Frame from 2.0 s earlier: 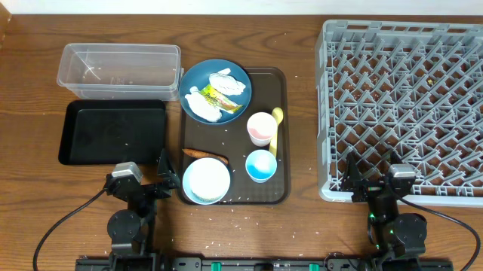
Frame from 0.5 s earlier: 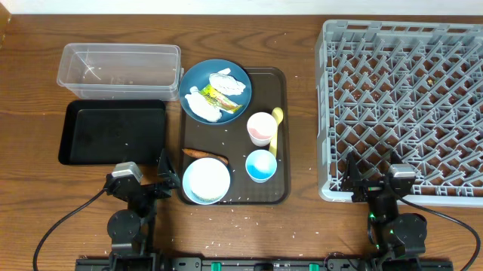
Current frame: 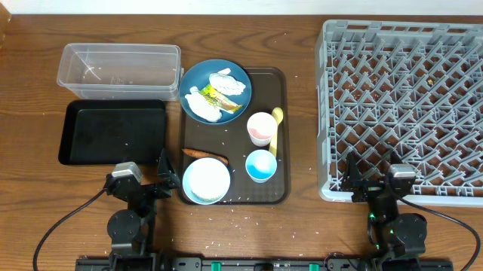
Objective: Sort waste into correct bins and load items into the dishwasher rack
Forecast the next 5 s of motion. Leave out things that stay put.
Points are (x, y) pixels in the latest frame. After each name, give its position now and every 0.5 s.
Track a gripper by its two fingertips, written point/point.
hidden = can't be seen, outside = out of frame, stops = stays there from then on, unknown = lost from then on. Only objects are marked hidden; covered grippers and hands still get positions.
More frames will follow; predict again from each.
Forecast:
robot's left gripper: (129, 157)/(164, 151) (129, 157)/(164, 151) (128, 155)/(163, 149) (133, 142)/(170, 141) (140, 104)/(178, 101) (183, 98)/(220, 102) (199, 98)/(235, 102) (221, 118)/(255, 118) (234, 118)/(259, 115) (240, 124)/(258, 123) (249, 122)/(250, 122)
robot's right gripper: (350, 154)/(390, 153) (351, 154)/(391, 153) (353, 153)/(394, 152) (348, 153)/(389, 148) (353, 138)/(398, 133) (337, 119)/(379, 110) (331, 125)/(370, 118) (330, 126)/(368, 119) (329, 129)/(367, 121) stops

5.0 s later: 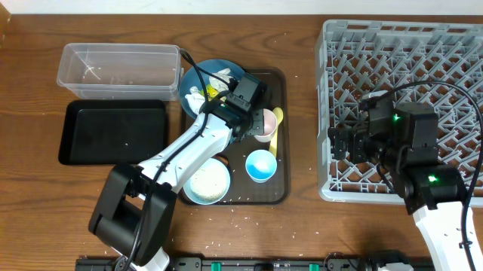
pink cup: (263, 125) (259, 123) (261, 113) (263, 104) (267, 101) (279, 88) (323, 89) (371, 113) (378, 144) (378, 152) (382, 153)
robot's left gripper: (249, 122)/(250, 122) (239, 117)/(240, 116) (234, 99)/(235, 98) (245, 104)/(245, 103) (246, 105)/(246, 104) (246, 105)/(247, 103) (224, 107)/(231, 103) (187, 120)/(195, 116) (182, 122)/(192, 118) (178, 122)/(188, 119) (175, 122)/(185, 119)
robot's right gripper: (329, 131)/(367, 123) (329, 120)/(367, 113) (300, 95)/(325, 77) (280, 112)/(289, 85) (262, 122)/(267, 97) (268, 110)/(273, 90) (325, 88)/(334, 88) (370, 113)/(396, 119) (369, 147)/(394, 153) (372, 151)/(397, 156) (372, 152)/(397, 156)

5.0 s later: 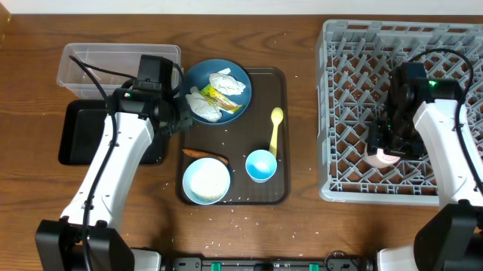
pink cup: (382, 153) (381, 147) (379, 141) (367, 128) (357, 146) (355, 156) (349, 165) stops
grey dishwasher rack: (403, 112) (405, 105) stops
robot's left gripper: (175, 122)/(185, 119) (175, 122)/(185, 119) (175, 123)/(185, 120) (174, 124)/(184, 121) (174, 127)/(184, 124) (174, 128)/(184, 124) (174, 128)/(184, 125) (175, 129)/(185, 126) (228, 142)/(241, 145) (240, 157)/(246, 158) (229, 145)/(248, 146)
robot's right gripper: (372, 152)/(397, 156) (367, 147)/(392, 151) (367, 144)/(392, 148) (348, 128)/(371, 131) (348, 152)/(372, 154) (344, 159)/(372, 161) (340, 135)/(372, 139) (342, 122)/(371, 124) (331, 109)/(363, 110) (332, 104)/(363, 105) (331, 103)/(363, 104)

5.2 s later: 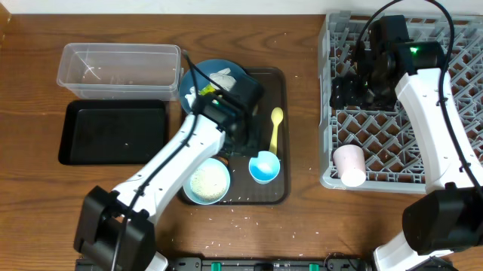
light blue cup: (264, 167) (261, 166) (255, 141) (252, 101) (256, 93) (274, 75) (306, 79) (341, 104) (377, 129) (372, 129) (372, 129)
robot's left gripper: (237, 148)/(256, 150) (248, 162)/(254, 163) (241, 139)/(242, 139) (239, 106)/(240, 106) (247, 100)/(247, 100) (248, 98)/(250, 96) (226, 96)/(236, 90) (207, 102)/(220, 98) (203, 106)/(217, 102) (202, 107)/(216, 103) (198, 115)/(216, 112)
robot's right gripper: (331, 103)/(363, 104) (332, 103)/(363, 104) (317, 96)/(343, 95) (274, 99)/(281, 82) (261, 105)/(259, 81) (260, 101)/(258, 81) (328, 69)/(345, 68) (373, 119)/(398, 123) (366, 131)/(390, 134) (352, 129)/(388, 133) (355, 98)/(390, 103)

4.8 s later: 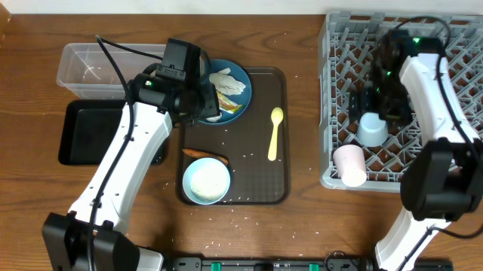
light blue bowl: (206, 181) (206, 181) (206, 181) (205, 181) (205, 181) (196, 171) (155, 141) (132, 122) (116, 115) (109, 108) (134, 105)
white rice: (208, 181) (208, 181) (207, 182) (207, 182) (206, 182) (197, 173) (153, 144) (128, 135) (121, 144) stops
robot's left gripper: (200, 109)/(217, 105) (191, 123)/(211, 119) (203, 152)/(224, 151) (220, 179)/(238, 181) (225, 187)/(231, 188) (220, 180)/(221, 180) (176, 119)/(176, 119) (134, 108)/(134, 107) (109, 102)/(109, 102) (101, 96)/(100, 96) (124, 91)/(124, 91)
robot's right gripper: (352, 120)/(388, 125) (324, 82)/(356, 81) (288, 87)/(319, 84) (292, 86)/(322, 83) (294, 88)/(324, 84) stops

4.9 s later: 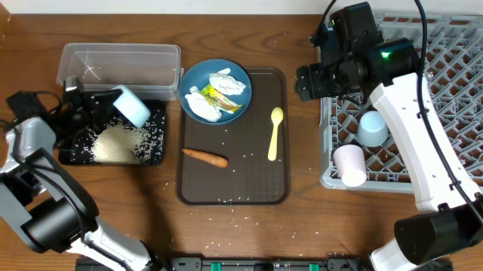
light blue bowl: (130, 106) (150, 99) (205, 130) (244, 151) (248, 150) (249, 150) (258, 147) (258, 148) (258, 148) (260, 143) (270, 118)
robot's left gripper: (122, 92)/(122, 91) (151, 84)/(151, 84) (242, 135)/(243, 135) (260, 158)/(270, 161) (221, 137)/(241, 135) (172, 123)/(192, 114) (172, 125)/(192, 116) stops
robot's right gripper: (296, 88)/(327, 83) (296, 88)/(327, 82) (298, 86)/(330, 81) (319, 80)/(352, 79) (305, 83)/(335, 81) (259, 129)/(277, 125) (250, 154)/(266, 153) (257, 138)/(280, 135) (272, 142)/(288, 140) (274, 140)/(279, 140) (275, 139)/(275, 139)

